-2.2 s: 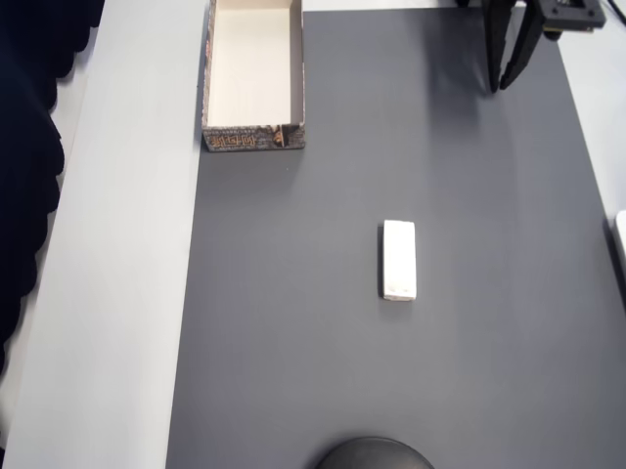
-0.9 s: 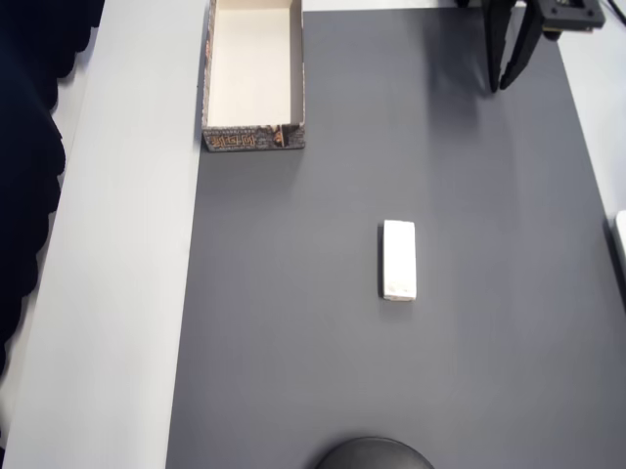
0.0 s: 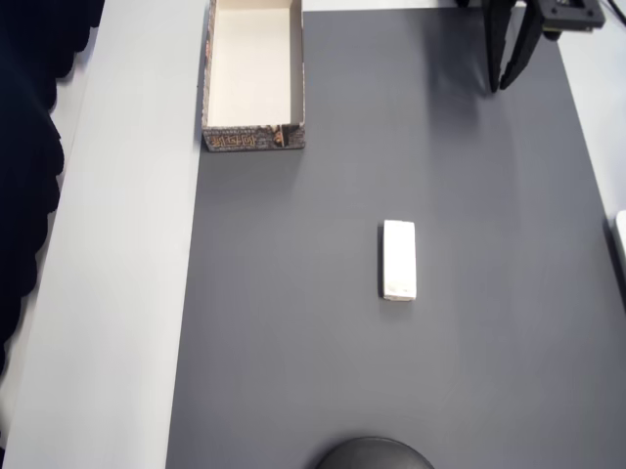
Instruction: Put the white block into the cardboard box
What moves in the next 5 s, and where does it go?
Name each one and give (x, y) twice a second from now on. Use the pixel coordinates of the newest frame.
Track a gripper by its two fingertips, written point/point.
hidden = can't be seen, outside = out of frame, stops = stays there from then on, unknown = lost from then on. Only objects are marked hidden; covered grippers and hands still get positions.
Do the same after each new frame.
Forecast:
black robot gripper: (494, 92)/(503, 89) (494, 92)/(503, 89) (488, 93)/(497, 91) (482, 95)/(491, 92) (448, 146)/(457, 144) (412, 196)/(422, 195) (395, 227)/(404, 226) (393, 236)/(403, 234) (394, 242)/(405, 240) (395, 249)/(406, 247) (395, 254)/(408, 251)

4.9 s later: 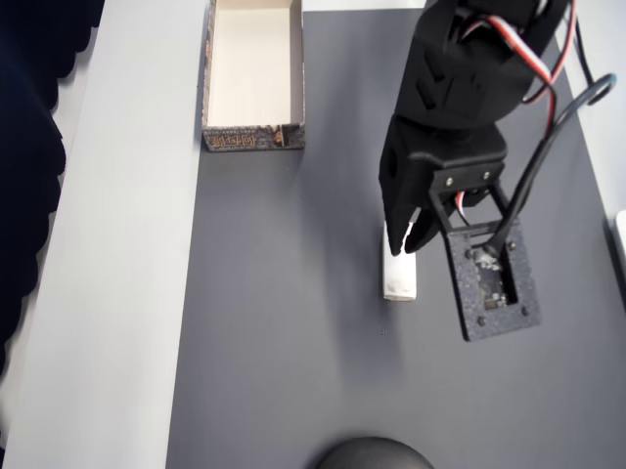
black robot gripper: (395, 255)/(408, 252) (396, 248)/(407, 246) (397, 241)/(407, 239) (382, 226)/(432, 224) (383, 230)/(460, 214) (382, 232)/(456, 222) (381, 234)/(452, 231) (379, 244)/(448, 240) (377, 252)/(444, 248) (376, 257)/(440, 254) (375, 262)/(436, 259)

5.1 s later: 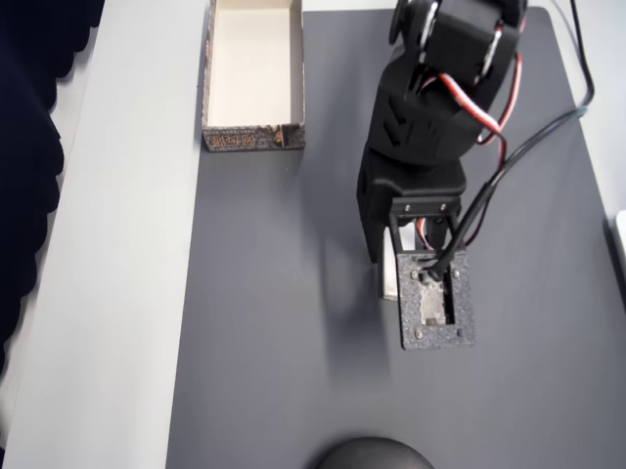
white block: (399, 260) (399, 260) (399, 260) (398, 260) (396, 258) (397, 235) (398, 207) (371, 161) (326, 103) (281, 44) (266, 35)
black robot gripper: (375, 263)/(435, 260) (377, 266)/(428, 263) (379, 269)/(421, 266) (379, 269)/(415, 266) (379, 266)/(413, 263) (379, 243)/(414, 240) (379, 215)/(416, 211) (353, 166)/(389, 164) (308, 103)/(343, 104) (263, 41)/(298, 44) (249, 34)/(282, 37)

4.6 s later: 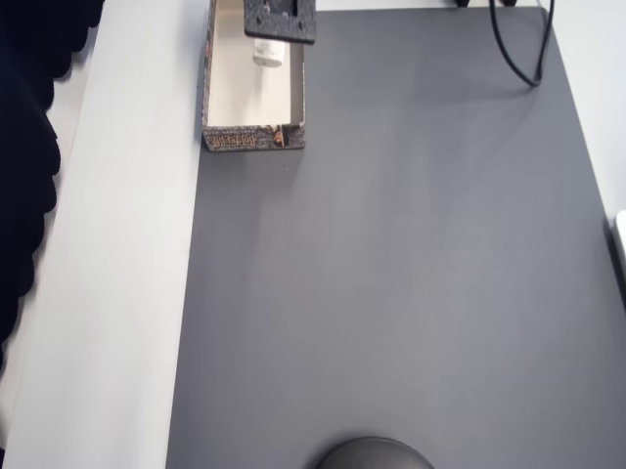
white block: (272, 32) (265, 36) (259, 42) (255, 60) (252, 65) (251, 69) (249, 69) (248, 72) (252, 80) stops
black robot gripper: (254, 28)/(289, 32) (247, 35)/(281, 38) (241, 44)/(274, 46) (240, 62)/(271, 64) (236, 66)/(267, 68) (234, 70)/(266, 72) (232, 70)/(264, 72) (231, 69)/(266, 72) (229, 67)/(279, 71) (224, 58)/(285, 70) (221, 28)/(283, 45)

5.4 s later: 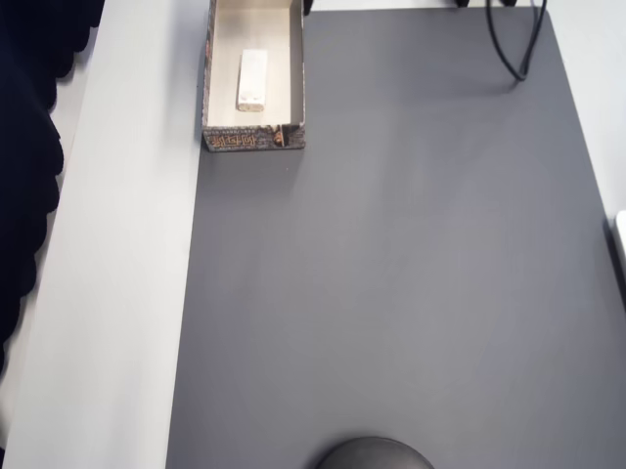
black robot gripper: (246, 0)/(307, 14) (360, 0)/(388, 9) (445, 26)/(464, 28) (517, 47)/(527, 45) (521, 60)/(531, 57) (509, 79)/(518, 76) (502, 87)/(512, 85) (503, 91)/(512, 88) stops

